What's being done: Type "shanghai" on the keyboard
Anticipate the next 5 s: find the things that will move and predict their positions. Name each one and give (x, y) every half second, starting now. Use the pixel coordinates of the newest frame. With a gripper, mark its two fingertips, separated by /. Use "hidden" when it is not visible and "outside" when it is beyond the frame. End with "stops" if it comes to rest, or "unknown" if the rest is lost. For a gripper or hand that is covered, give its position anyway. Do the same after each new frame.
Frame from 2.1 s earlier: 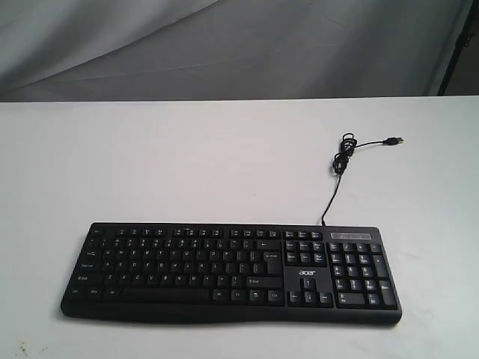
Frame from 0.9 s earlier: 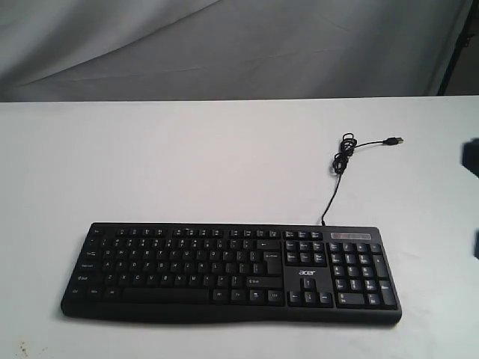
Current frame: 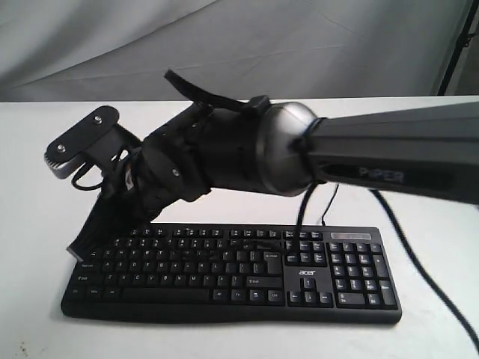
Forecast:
robot's right gripper: (113, 213)/(113, 213) (102, 254)/(102, 254) (111, 259)/(111, 259) (112, 260)/(112, 260) (114, 263)/(114, 263) (132, 243)/(132, 243) (171, 256)/(171, 256) (171, 256)/(171, 256) (171, 257)/(171, 257) (134, 246)/(134, 246) (103, 261)/(103, 261)

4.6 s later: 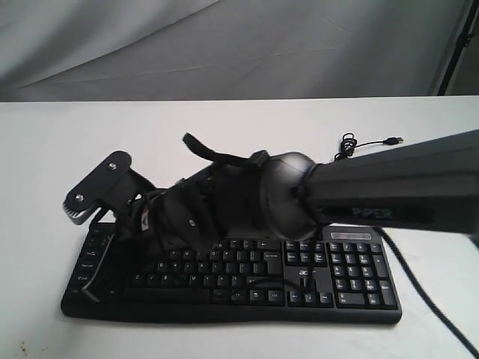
robot's right gripper: (118, 247)/(118, 247) (103, 261)/(103, 261) (104, 265)/(104, 265) (99, 255)/(99, 255) (169, 266)/(169, 266) (173, 274)/(173, 274) (164, 260)/(164, 260) (159, 259)/(159, 259) (156, 254)/(156, 254) (156, 256)/(156, 256) (172, 262)/(172, 262)

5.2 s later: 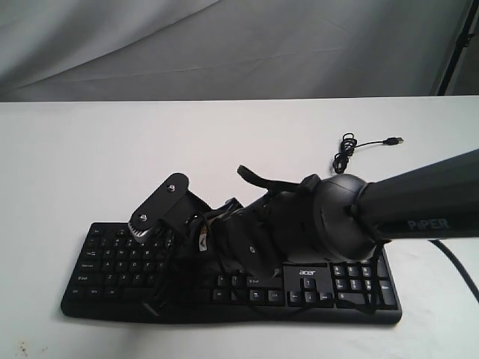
robot's right gripper: (172, 258)/(172, 258) (171, 258)/(171, 258) (95, 252)/(95, 252) (101, 267)/(101, 267) (112, 252)/(112, 252) (193, 249)/(193, 249) (195, 241)/(195, 241) (197, 246)/(197, 246) (221, 253)/(221, 253) (255, 266)/(255, 266) (305, 238)/(305, 238)

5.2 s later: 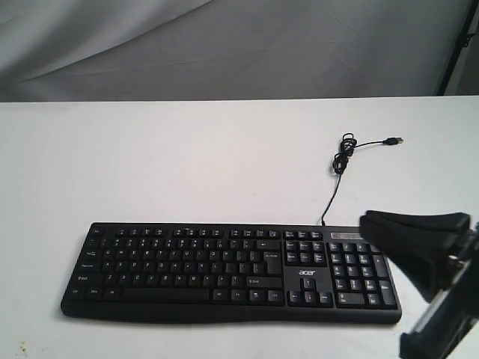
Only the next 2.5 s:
robot's right gripper: (367, 221)/(367, 221) outside outside outside stops

